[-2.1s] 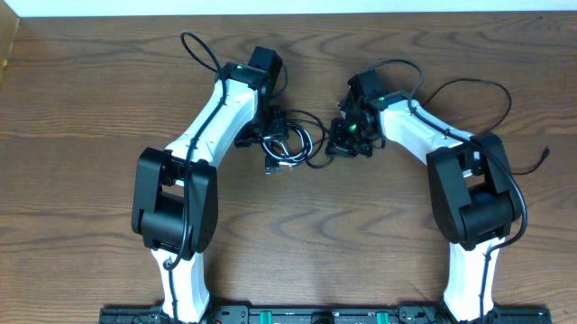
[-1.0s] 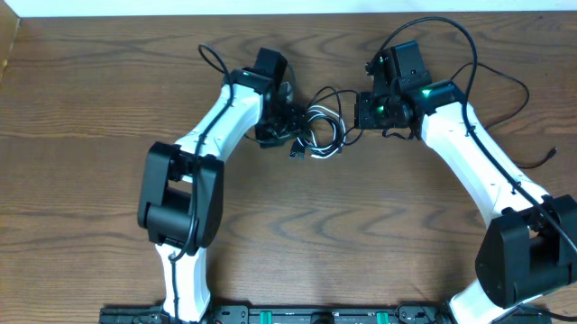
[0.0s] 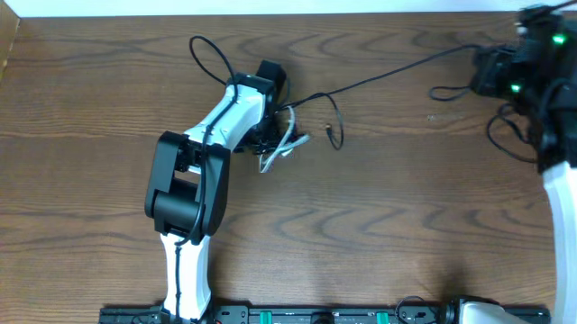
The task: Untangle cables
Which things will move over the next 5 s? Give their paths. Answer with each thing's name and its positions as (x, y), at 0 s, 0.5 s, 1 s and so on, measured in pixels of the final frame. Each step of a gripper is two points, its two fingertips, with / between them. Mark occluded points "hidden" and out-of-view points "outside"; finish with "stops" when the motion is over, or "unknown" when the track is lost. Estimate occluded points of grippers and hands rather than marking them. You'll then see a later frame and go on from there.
white cable: (281, 142) (278, 148) (276, 154) (282, 150) (277, 141) (277, 141) (277, 141) (277, 141) (280, 140) (288, 139) (295, 139)
long black cable: (419, 95) (415, 119) (411, 144) (410, 145) (401, 135) (401, 135) (401, 135) (403, 134) (410, 132) (415, 132) (419, 131)
coiled black cable: (275, 140) (271, 143) (268, 147) (274, 143) (268, 133) (268, 133) (270, 135) (272, 136) (275, 136) (282, 136) (289, 136)
robot's left gripper: (242, 150)/(265, 147) (224, 152)/(251, 148) (223, 160)/(253, 156) (241, 146)/(280, 136) (255, 141)/(283, 129) (251, 137)/(281, 126) (256, 147)/(287, 138) (262, 146)/(295, 140) (256, 152)/(290, 147) (252, 160)/(284, 155) (252, 160)/(284, 155)
robot's right gripper: (483, 49)/(483, 49) (575, 24)/(575, 24) (497, 56)/(527, 58) (438, 75)/(469, 72) (386, 98)/(416, 92) (356, 117)/(374, 112) (332, 129)/(349, 121) (340, 136)/(354, 130) (367, 138)/(373, 135) (381, 138)/(396, 132) (364, 132)/(378, 126)

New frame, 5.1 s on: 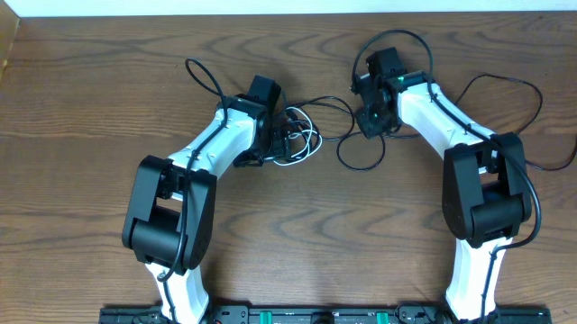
white cable: (297, 139) (298, 139) (299, 140) (299, 140) (300, 140) (309, 137) (323, 133) (325, 133) (326, 133) (323, 134) (318, 146)
long black cable: (420, 131) (420, 132) (420, 133) (420, 131) (420, 130) (425, 129) (433, 129) (433, 129) (433, 129) (432, 130) (430, 136)
coiled black cable: (290, 136) (292, 137) (293, 138) (294, 138) (295, 137) (306, 135) (322, 131) (323, 131) (325, 131) (323, 135) (318, 147)
robot's left gripper: (252, 160)/(284, 155) (251, 162)/(283, 157) (254, 167)/(286, 162) (250, 154)/(283, 146) (270, 158)/(305, 149) (275, 181)/(288, 179) (225, 181)/(241, 176) (281, 161)/(301, 146) (295, 166)/(320, 153) (292, 153)/(305, 147) (293, 158)/(294, 157)
robot's right gripper: (362, 127)/(375, 121) (364, 130)/(374, 125) (370, 133)/(370, 133) (370, 111)/(370, 111) (372, 115)/(372, 115) (384, 116)/(384, 116) (412, 116)/(412, 116) (412, 116)/(412, 116) (412, 116)/(412, 116) (408, 117)/(408, 117) (414, 120)/(414, 120)

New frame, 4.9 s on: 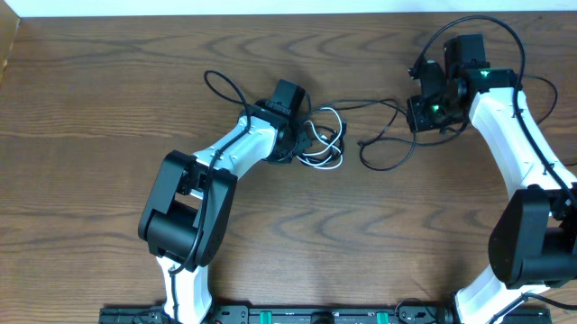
white cable: (321, 140) (304, 168) (317, 151) (319, 146) (318, 146) (315, 152) (319, 150) (330, 141) (340, 131) (347, 128) (350, 126)
long black cable: (432, 132) (422, 150) (424, 148) stops
coiled black cable: (322, 142) (305, 168) (317, 152) (320, 148) (320, 148) (318, 152) (320, 156) (326, 159) (331, 162) (332, 158) (333, 156)
robot's left gripper: (296, 152)/(298, 152) (281, 175)/(282, 174) (300, 151)/(301, 150) (302, 143)/(303, 142) (302, 143)/(303, 142) (304, 142)/(304, 140) (290, 139)/(306, 120) (292, 140)/(310, 123) (306, 151)/(328, 137) (280, 162)/(306, 151) (291, 153)/(310, 143)
robot's right gripper: (411, 120)/(411, 120) (398, 123)/(435, 117) (365, 116)/(387, 115) (332, 136)/(341, 128) (318, 154)/(327, 137) (324, 147)/(324, 147) (318, 148)/(318, 148) (328, 115)/(328, 115) (371, 57)/(371, 57) (392, 47)/(392, 47) (398, 53)/(398, 53)

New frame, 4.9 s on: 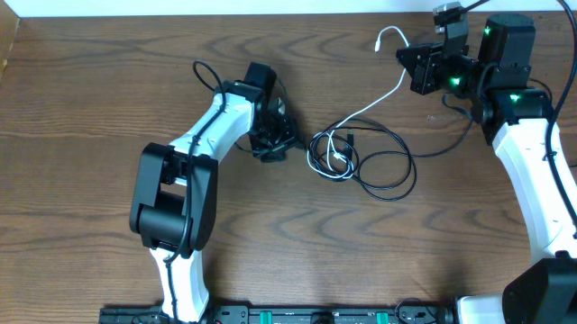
white cable: (350, 126) (351, 126) (353, 126) (354, 124) (353, 124) (351, 124) (350, 122) (360, 116) (390, 111) (393, 118) (364, 122)
long black cable: (427, 148) (427, 148) (429, 148) (430, 148) (429, 148) (429, 148) (426, 148) (419, 149) (407, 151) stops
coiled black cable: (333, 157) (335, 155) (338, 153) (341, 151) (340, 151) (338, 150) (333, 149) (323, 148) (311, 142) (313, 141) (322, 142)
robot's left gripper: (289, 156)/(308, 147) (298, 161)/(314, 155) (303, 157)/(317, 155) (313, 154)/(328, 153) (313, 144)/(328, 144) (313, 146)/(322, 146) (310, 144)/(312, 144) (294, 147)/(295, 146) (287, 150)/(289, 150) (287, 139)/(288, 139) (304, 143)/(305, 142)
robot's right gripper: (398, 53)/(398, 53) (398, 55)/(398, 55) (398, 57)/(398, 57) (398, 57)/(398, 57) (398, 57)/(398, 57) (398, 57)/(398, 57) (398, 60)/(398, 60) (436, 37)/(436, 37) (525, 29)/(525, 29) outside (452, 58)/(452, 58)

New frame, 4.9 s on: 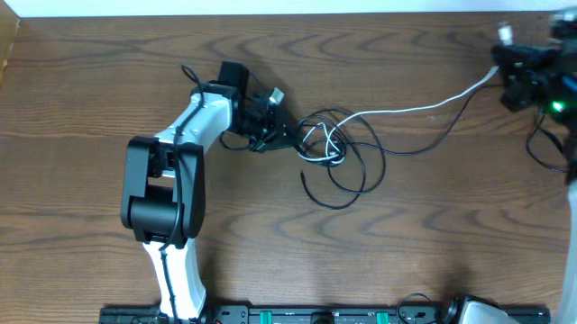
white cable: (370, 120) (347, 130) (332, 145) (332, 146) (332, 147) (332, 146) stops
robot's right gripper: (484, 50)/(484, 50) (394, 79)/(399, 77) (354, 115)/(381, 117) (329, 143)/(340, 150) (325, 156)/(338, 167) (328, 164)/(336, 176) (326, 161)/(334, 174) (333, 164)/(334, 165) (331, 157)/(331, 157) (330, 153)/(335, 162) (333, 155)/(338, 164)

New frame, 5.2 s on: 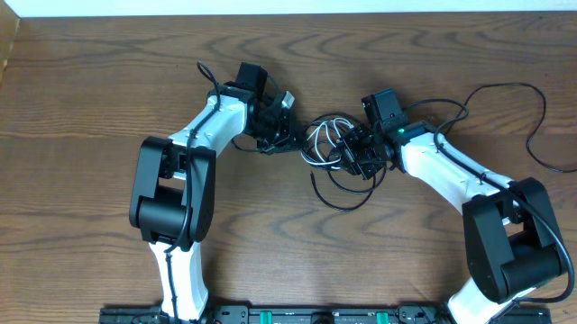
white cable: (329, 142) (329, 142) (329, 144) (328, 143) (327, 143) (325, 142) (326, 143) (326, 144) (325, 144) (326, 143) (340, 131)
long black cable: (412, 149) (412, 149) (412, 149) (412, 149) (412, 148) (412, 148) (413, 147) (413, 146) (412, 146) (412, 146) (420, 135)
coiled black cable: (325, 143) (325, 143) (325, 144) (325, 143) (325, 142) (325, 141) (329, 141) (330, 140) (329, 140) (330, 140) (339, 129)
robot's left gripper: (307, 146)/(308, 146) (306, 146)/(308, 146) (306, 147)/(308, 146) (306, 147)/(307, 146) (306, 147)/(307, 146) (312, 146)/(313, 145) (323, 135)/(324, 134) (326, 131)/(326, 131) (326, 131)/(326, 131) (326, 131)/(326, 131) (317, 134)/(318, 134)
robot's right gripper: (333, 153)/(338, 163) (328, 157)/(334, 166) (328, 160)/(332, 167) (329, 157)/(329, 157) (325, 124)/(325, 124) (313, 132)/(320, 132) (328, 123)/(335, 123) (324, 141)/(333, 140) (321, 133)/(330, 133) (325, 132)/(325, 132) (356, 94)/(356, 94)

